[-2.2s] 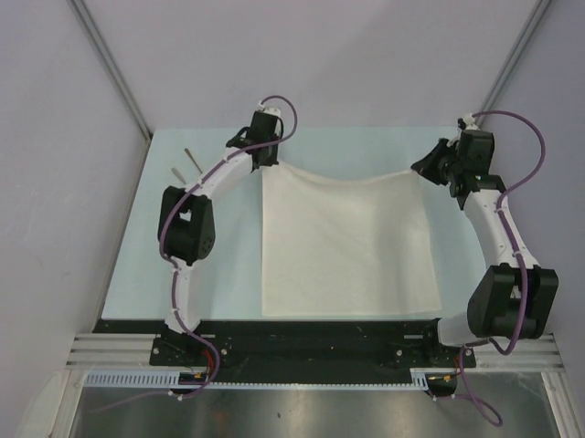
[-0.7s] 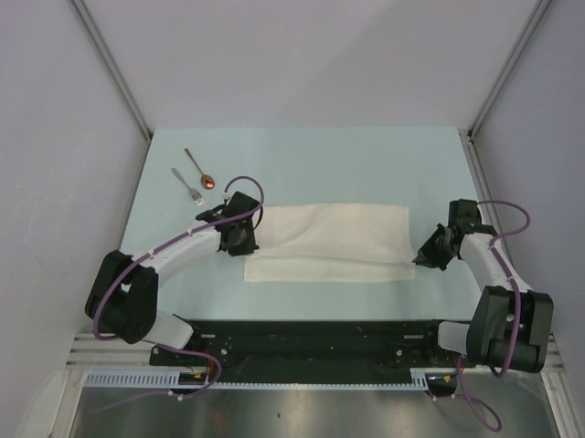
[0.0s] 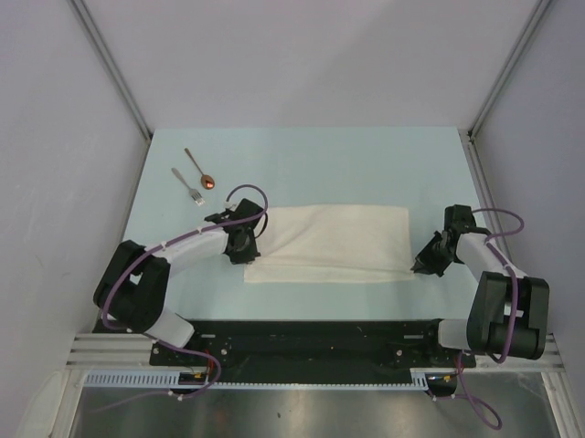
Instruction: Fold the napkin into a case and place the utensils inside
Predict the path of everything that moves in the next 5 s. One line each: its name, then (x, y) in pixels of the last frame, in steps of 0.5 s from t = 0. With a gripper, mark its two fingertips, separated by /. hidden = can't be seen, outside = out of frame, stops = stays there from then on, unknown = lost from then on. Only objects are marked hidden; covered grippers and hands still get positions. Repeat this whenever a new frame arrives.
robot's left gripper: (248, 260)/(248, 260) (248, 263)/(248, 263) (246, 263)/(246, 263) (246, 275)/(246, 275) (238, 279)/(247, 276) (235, 257)/(251, 252) (241, 246)/(253, 241) (239, 224)/(250, 220) (245, 222)/(251, 219) (247, 214)/(247, 214) (242, 221)/(244, 221)
robot's right gripper: (414, 270)/(414, 270) (413, 273)/(413, 273) (413, 273)/(413, 273) (413, 273)/(413, 273) (410, 270)/(414, 274) (413, 238)/(434, 255) (357, 241)/(365, 243) (322, 259)/(326, 260) (286, 253)/(290, 253) (258, 264)/(260, 264) (251, 280)/(253, 280)

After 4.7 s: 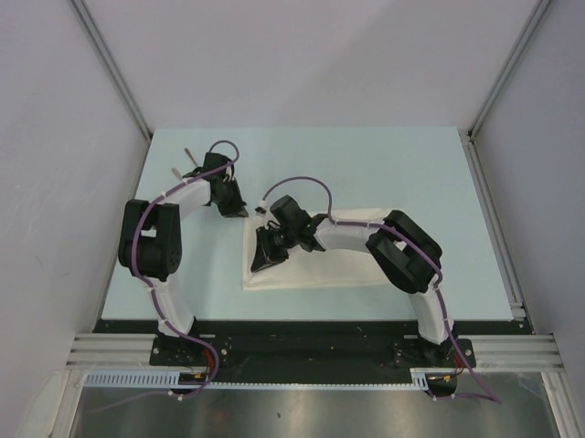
robot's left gripper: (246, 215)/(246, 215) (239, 219)/(241, 218) (230, 221)/(239, 217) (256, 270)/(257, 270) (243, 279)/(249, 277) (236, 290)/(248, 285) (239, 294)/(251, 289) (245, 290)/(247, 289) (232, 238)/(251, 228) (239, 217)/(251, 213) (243, 220)/(244, 219)
robot's right gripper: (253, 270)/(255, 269) (252, 285)/(253, 285) (262, 281)/(267, 281) (373, 257)/(380, 260) (407, 265)/(418, 274) (410, 276)/(421, 285) (413, 274)/(416, 277) (413, 275)/(415, 276) (409, 270)/(416, 275) (403, 263)/(409, 267) (399, 260)/(399, 260)

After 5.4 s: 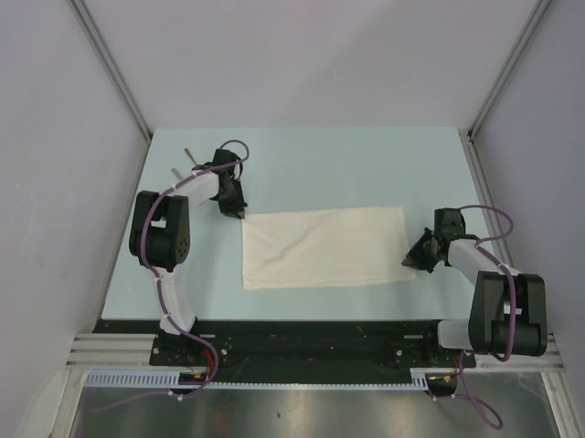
white cloth napkin: (327, 248) (327, 248) (327, 248) (327, 248) (331, 249) (308, 249) (301, 249) (298, 249) stops
robot's left gripper: (240, 217)/(242, 216) (248, 204)/(265, 204) (261, 244)/(276, 246) (276, 245)/(288, 247) (269, 235)/(280, 232) (248, 241)/(259, 237) (244, 249)/(255, 245) (243, 253)/(255, 249) stops
robot's right gripper: (404, 263)/(404, 263) (405, 230)/(422, 240) (395, 239)/(410, 243) (397, 237)/(397, 237) (391, 237)/(391, 237) (308, 233)/(308, 233) (282, 235)/(282, 235) (275, 237)/(275, 237) (272, 234)/(272, 234) (271, 235)/(271, 235) (259, 231)/(271, 234)

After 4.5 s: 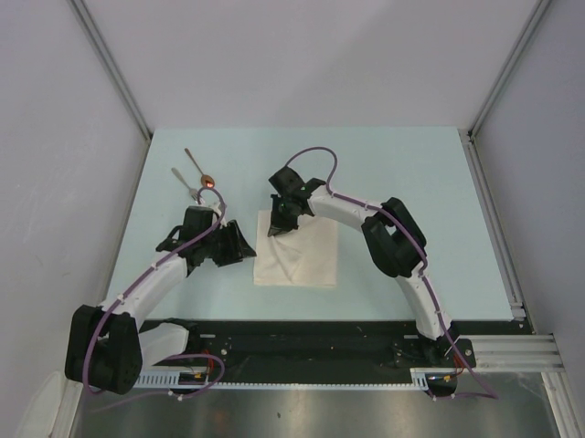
robot's left gripper: (243, 258)/(254, 253) (241, 257)/(254, 252) (244, 253)/(258, 247) (256, 243)/(270, 237) (259, 246)/(274, 238) (263, 243)/(275, 236) (268, 241)/(268, 241) (262, 242)/(262, 242) (260, 246)/(260, 246) (260, 247)/(260, 246) (226, 238)/(246, 227)
robot's right gripper: (271, 235)/(271, 235) (259, 231)/(271, 234) (276, 214)/(294, 217) (290, 249)/(305, 251) (288, 253)/(299, 255) (289, 254)/(300, 256) (300, 242)/(311, 245) (300, 240)/(310, 243) (291, 247)/(303, 249) (277, 261)/(290, 263) (255, 266)/(269, 267)

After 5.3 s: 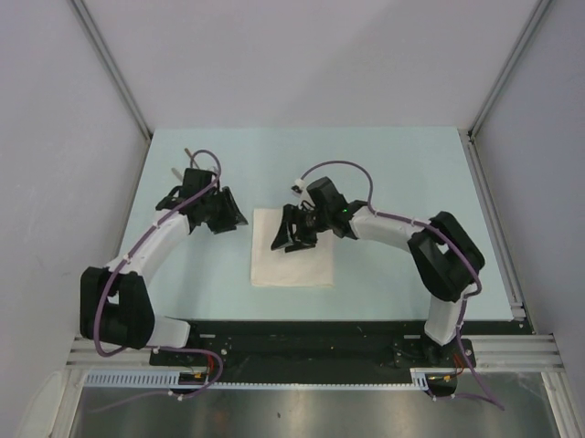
robot's left gripper: (238, 227)/(247, 223) (260, 274)/(260, 274) (262, 260)/(263, 260) (266, 224)/(266, 224) (261, 221)/(263, 221) (261, 221)/(262, 221) (287, 209)/(288, 208) (326, 216)/(326, 216) stops
robot's right gripper: (273, 248)/(286, 250) (315, 280)/(318, 281) (318, 250)/(322, 253) (327, 218)/(330, 220) (322, 212)/(325, 214) (326, 206)/(327, 208) (333, 203)/(339, 206) (323, 232)/(323, 232) (334, 249)/(334, 249) (321, 263)/(321, 263) (322, 267)/(322, 267)

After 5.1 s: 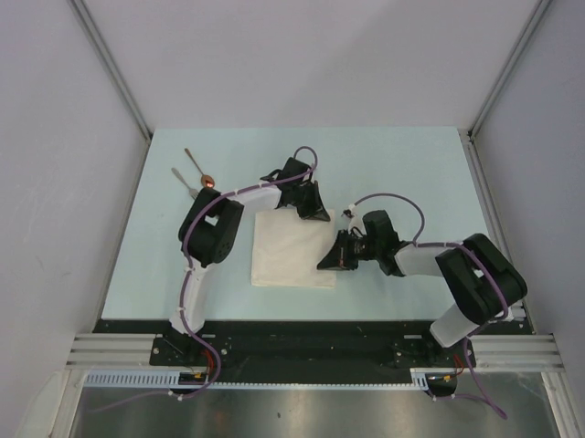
white cloth napkin: (293, 248) (293, 248) (293, 248) (295, 246) (302, 232) (305, 229) (310, 232) (324, 253) (324, 252) (332, 245) (332, 245)
robot's left gripper: (330, 219)/(330, 219) (328, 220)/(328, 220) (286, 207)/(298, 205) (239, 253)/(256, 248) (252, 221)/(269, 214) (246, 223)/(264, 218) (259, 235)/(261, 234) (294, 302)/(307, 298) (262, 255)/(279, 250) (262, 247)/(278, 241) (265, 251)/(279, 245)
robot's right gripper: (318, 266)/(318, 266) (327, 288)/(327, 288) (336, 254)/(347, 258) (330, 265)/(335, 266) (344, 215)/(347, 216) (357, 228)/(372, 232) (349, 269)/(363, 275) (369, 271)/(383, 281) (369, 267)/(375, 274) (383, 240)/(389, 245) (383, 236)/(387, 239)

